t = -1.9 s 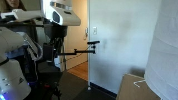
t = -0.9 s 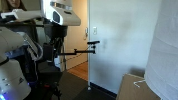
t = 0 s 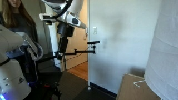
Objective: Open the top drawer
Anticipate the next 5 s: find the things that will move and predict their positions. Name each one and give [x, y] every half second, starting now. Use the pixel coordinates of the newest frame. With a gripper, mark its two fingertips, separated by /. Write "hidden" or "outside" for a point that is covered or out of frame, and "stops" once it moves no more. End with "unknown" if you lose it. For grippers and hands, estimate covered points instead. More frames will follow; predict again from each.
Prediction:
gripper: [60, 60]/[59, 54] [69, 58]/[62, 56] [79, 56]/[68, 54] [81, 54]/[69, 53] [81, 55]/[69, 53] [81, 58]/[69, 56] [86, 60]/[75, 59] [91, 60]/[81, 61] [94, 63]/[84, 63] [101, 63]/[90, 65] [102, 65]/[91, 67]

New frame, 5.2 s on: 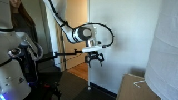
gripper: [101, 66]/[91, 67] [101, 66]/[91, 68] [101, 68]/[91, 70] [105, 68]/[96, 71] [107, 71]/[98, 73] [110, 77]/[101, 79] [111, 79]/[102, 80] [112, 79]/[102, 80] [111, 80]/[102, 81] [115, 85]/[105, 85] [122, 89]/[111, 89]

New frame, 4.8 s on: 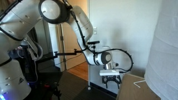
gripper: [118, 88]/[108, 88] [124, 90]/[113, 91] [124, 90]/[113, 91] [123, 90]/[112, 91] [120, 87]/[110, 89] [119, 85]/[109, 87] [118, 87]/[109, 89] [118, 88]/[109, 90] stops

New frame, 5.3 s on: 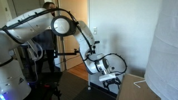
gripper: [119, 89]/[110, 91] [121, 89]/[112, 91] [122, 89]/[112, 91] [120, 86]/[111, 89] [118, 88]/[109, 90] [118, 89]/[110, 91] [118, 89]/[110, 92] [118, 90]/[109, 92] [118, 85]/[110, 89] [117, 84]/[110, 88] [117, 84]/[110, 88]

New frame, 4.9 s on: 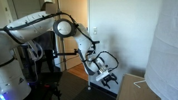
gripper: [117, 84]/[110, 88] [116, 85]/[109, 89] [115, 83]/[108, 87] [113, 78]/[107, 83] [115, 79]/[108, 84] [117, 80]/[109, 85] [117, 79]/[109, 85] [117, 79]/[109, 85] [117, 79]/[109, 85] [116, 81]/[109, 86] [118, 81]/[111, 86]

